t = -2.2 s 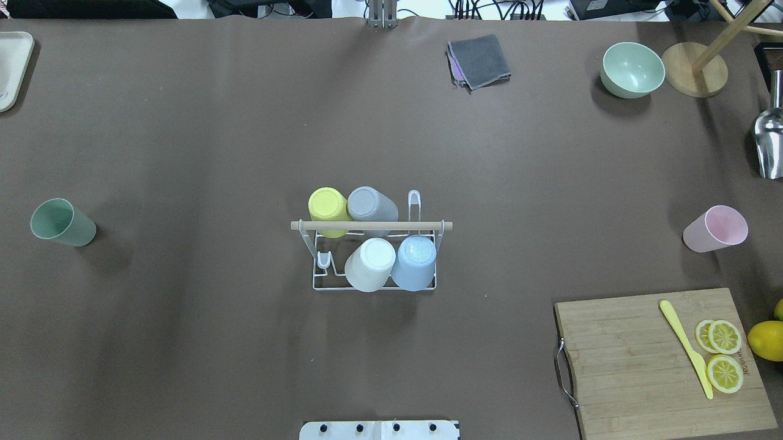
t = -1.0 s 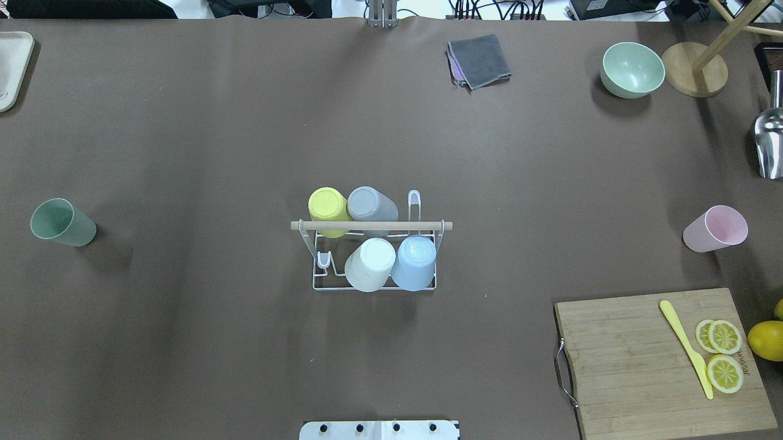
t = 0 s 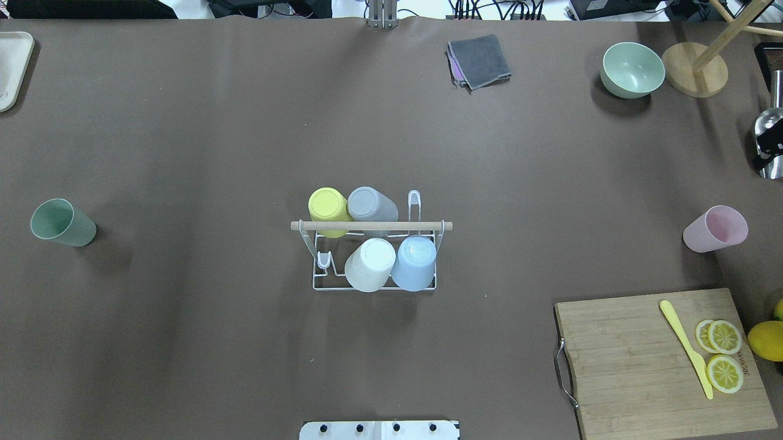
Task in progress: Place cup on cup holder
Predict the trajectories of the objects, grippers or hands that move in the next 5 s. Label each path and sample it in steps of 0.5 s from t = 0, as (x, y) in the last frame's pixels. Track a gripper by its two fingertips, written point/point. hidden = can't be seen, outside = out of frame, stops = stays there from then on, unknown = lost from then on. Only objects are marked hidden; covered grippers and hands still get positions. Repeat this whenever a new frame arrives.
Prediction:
robot's left gripper: outside outside outside outside/(38, 138) (30, 150)/(77, 160) (40, 184)/(83, 192) (45, 192)/(87, 199) (54, 205)/(97, 209) (56, 214)/(99, 219) (56, 216)/(97, 221) (57, 220)/(96, 225)
robot's right gripper: (757, 167)/outside (720, 174)/(769, 178) (702, 172)/(745, 170) (693, 173)/(734, 169) (682, 177)/(724, 173) (685, 188)/(726, 184) (684, 203)/(725, 199) (685, 216)/(727, 212) (687, 230)/(729, 224) (686, 238)/(729, 233) (687, 245)/(727, 240)

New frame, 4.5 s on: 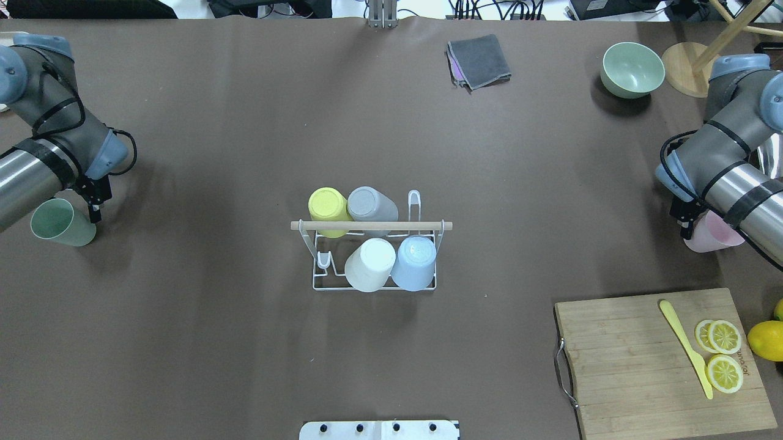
green cup: (62, 222) (62, 222) (62, 223) (58, 220) (42, 206) (27, 188) (12, 161) (1, 142) stops
pink cup: (716, 229) (717, 231) (720, 226) (720, 215) (706, 191) (685, 170) (650, 156) (628, 139) (626, 108) (612, 97) (585, 114)
robot's left gripper: (57, 216)/(97, 221) (57, 220)/(96, 225) (58, 224)/(95, 229) (60, 228)/(90, 232) (48, 227)/(80, 229) (28, 189)/(60, 194) outside/(22, 162) outside/(8, 147) outside outside outside
robot's right gripper: (686, 239)/(729, 233) (687, 245)/(727, 241) (691, 248)/(723, 244) (698, 227)/(730, 224) (694, 196)/(722, 195) (649, 180)/(673, 182) (616, 164)/(632, 166) (602, 140)/(606, 146) (598, 103)/(590, 115) (620, 74)/(594, 84) (601, 109)/(570, 101)

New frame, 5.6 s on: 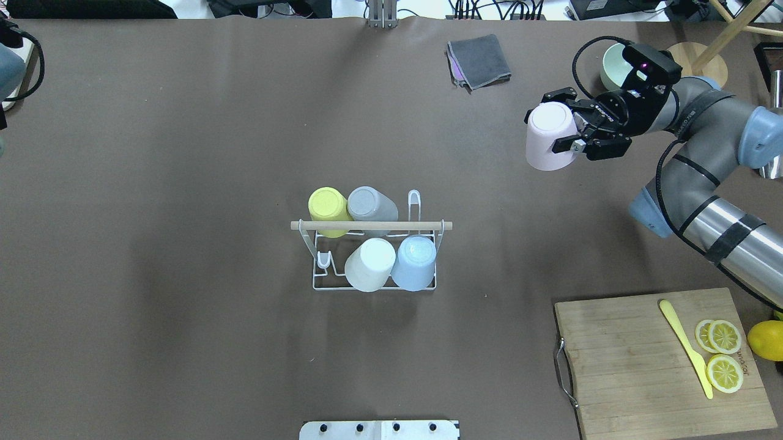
green cup: (0, 144) hidden hidden hidden hidden hidden hidden hidden hidden (0, 147) (15, 134)
pink cup: (551, 136) (505, 135) (466, 138) (433, 151) (418, 174) (411, 190) (410, 198) (410, 203) (413, 207) stops
robot's left gripper: outside outside outside outside outside outside outside outside outside outside outside/(23, 137)
robot's right gripper: (550, 147)/(525, 120) (503, 148)/(480, 118) (463, 152)/(441, 122) (430, 168)/(409, 136) (415, 191)/(394, 159) (408, 207)/(386, 175) (408, 217)/(387, 186) (413, 216)/(388, 179) (427, 197)/(399, 154) (454, 175)/(425, 142) (510, 148)/(479, 145)

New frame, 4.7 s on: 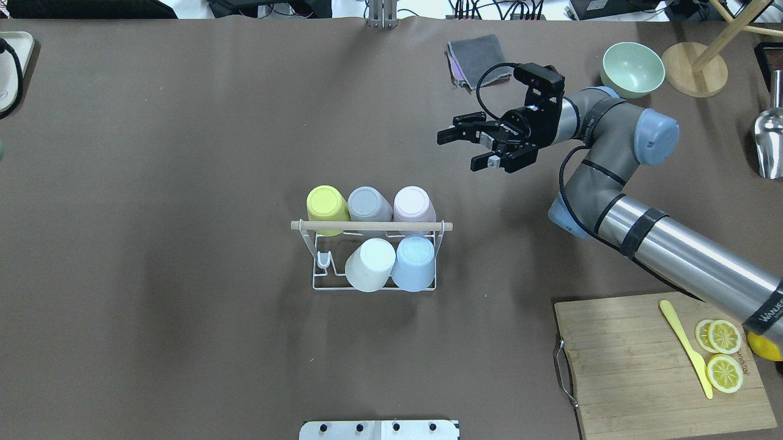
green cup: (0, 147) (23, 128) (90, 113) (158, 108) (217, 131) (248, 166) (279, 201) (296, 218) (315, 226) (323, 233) (327, 241)
robot's left gripper: outside (19, 107)/(44, 131) (96, 94)/(121, 114) (145, 78)/(167, 98) (239, 107)/(262, 132) (257, 124)/(281, 155) (274, 176)/(304, 208) (288, 197)/(319, 227) (310, 206)/(341, 234) (318, 214)/(348, 242) (320, 221)/(350, 250)
robot's right gripper: (470, 165)/(440, 141) (528, 136)/(500, 144) (571, 115)/(562, 147) (587, 148)/(601, 174) (624, 179)/(652, 189) (680, 183)/(713, 172) (713, 195)/(750, 185) (763, 210)/outside outside outside outside

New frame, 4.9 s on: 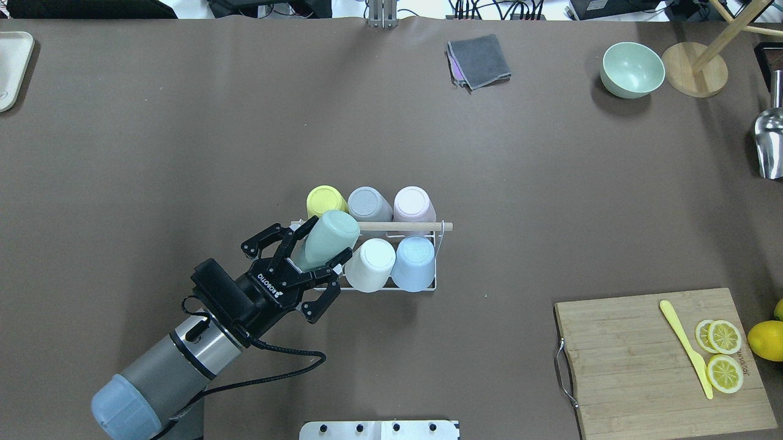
green cup: (327, 241) (325, 244) (324, 247) (323, 250) (323, 256) (323, 261) (323, 266) stops
robot's left gripper: (320, 221)/(350, 250) (318, 221)/(347, 250) (317, 225)/(346, 253) (316, 229)/(344, 257) (315, 233)/(343, 262) (302, 236)/(340, 274) (298, 223)/(338, 262) (283, 152)/(330, 193) (235, 56)/(276, 101) (124, 50)/(167, 84) (18, 130)/(66, 149)

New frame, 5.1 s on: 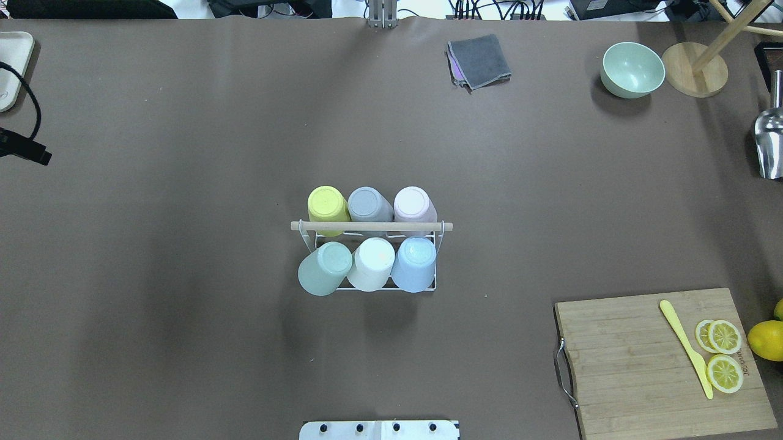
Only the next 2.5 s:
robot's left gripper: outside/(46, 160) outside outside outside stops

